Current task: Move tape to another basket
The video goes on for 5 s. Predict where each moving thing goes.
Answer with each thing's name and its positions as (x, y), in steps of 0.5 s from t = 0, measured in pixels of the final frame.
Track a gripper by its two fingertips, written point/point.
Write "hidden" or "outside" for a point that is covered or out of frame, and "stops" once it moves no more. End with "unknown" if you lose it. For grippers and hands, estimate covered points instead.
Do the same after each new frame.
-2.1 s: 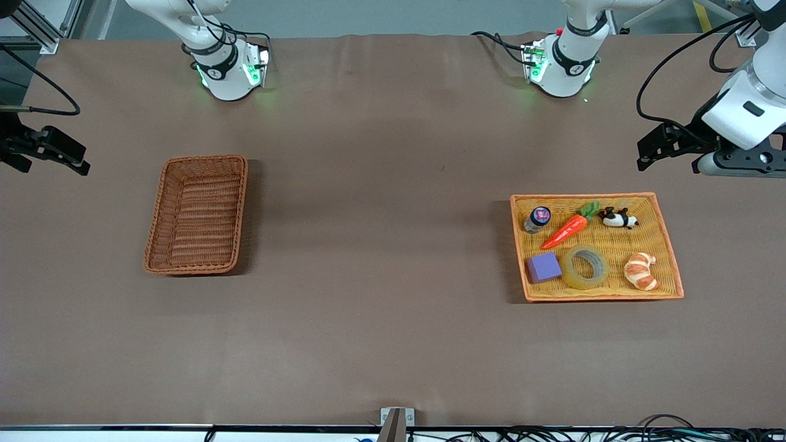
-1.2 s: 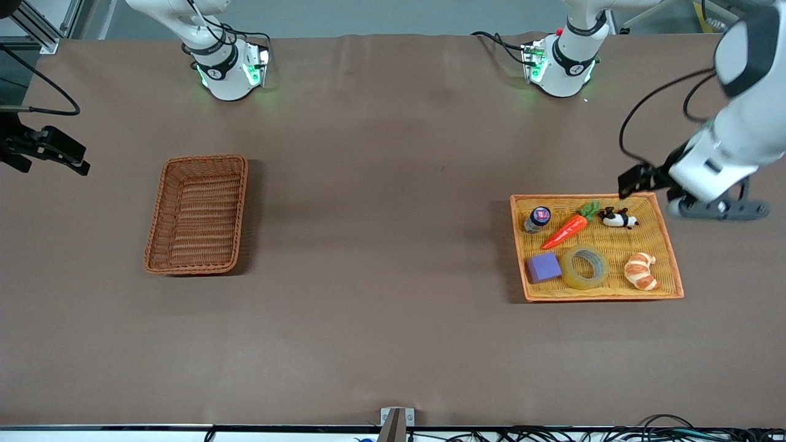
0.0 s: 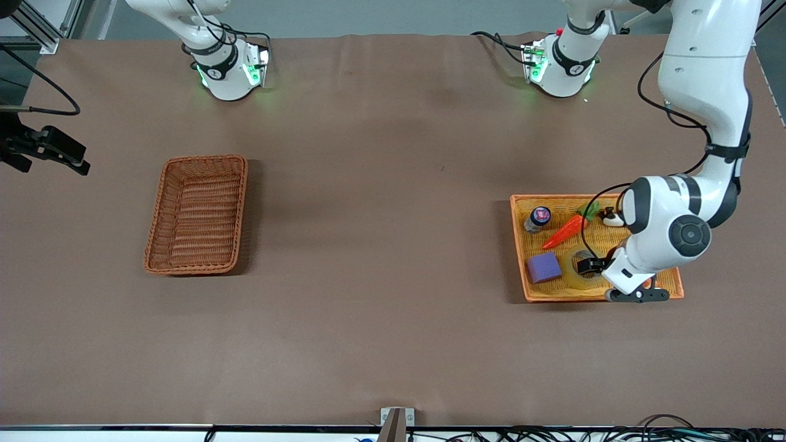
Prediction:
yellowish tape roll: (585, 266) (587, 267) (591, 262) (541, 237) (440, 217) (379, 213) (361, 223) stops
toy carrot: (571, 226) (573, 229) (577, 236) (584, 245) stops
robot's left gripper: (583, 271)/(616, 270) (586, 270)/(607, 270) (607, 266)/(615, 266) (559, 231)/(567, 231) (449, 204)/(457, 204) (378, 204)/(386, 205) (364, 223)/(381, 225) (377, 236)/(415, 240) (461, 234)/(508, 237) (581, 235)/(631, 233) (670, 242)/(724, 242)
robot's right gripper: (31, 167)/(85, 170) (31, 167)/(85, 170) (31, 167)/(85, 170) (32, 167)/(85, 170) (31, 167)/(85, 170) (32, 167)/(86, 170) (32, 167)/(86, 170) (43, 168)/(95, 169) (109, 182)/(158, 179) (244, 215)/(284, 216) (323, 220)/(357, 218)

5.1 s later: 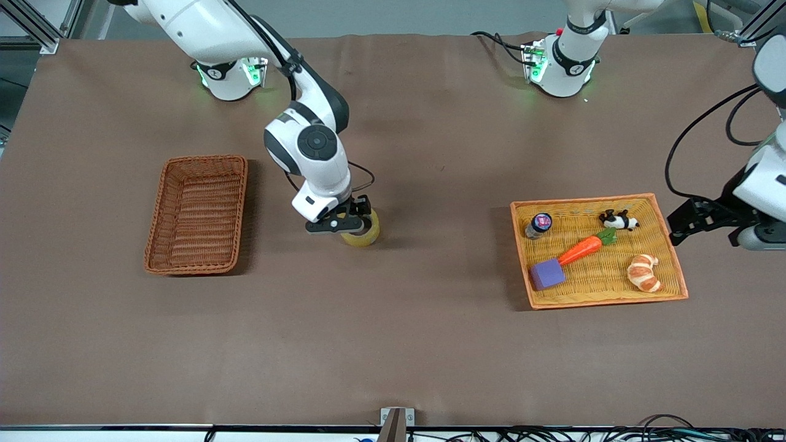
yellowish tape roll: (359, 225) (359, 225) (359, 225) (358, 228) (339, 236) (284, 236) (250, 228) (216, 219) (203, 220) stops
robot's left gripper: (675, 241)/(729, 242) (711, 217)/(765, 219) (674, 200)/(725, 206) (663, 198)/(713, 204) stops
robot's right gripper: (325, 221)/(358, 219) (330, 229)/(362, 224) (329, 233)/(359, 228) (337, 234)/(350, 233) (330, 244)/(338, 244) (239, 241)/(249, 241) (180, 238)/(190, 237) (178, 225)/(186, 223) (172, 224)/(194, 220) (133, 236)/(173, 231) (83, 210)/(129, 213)

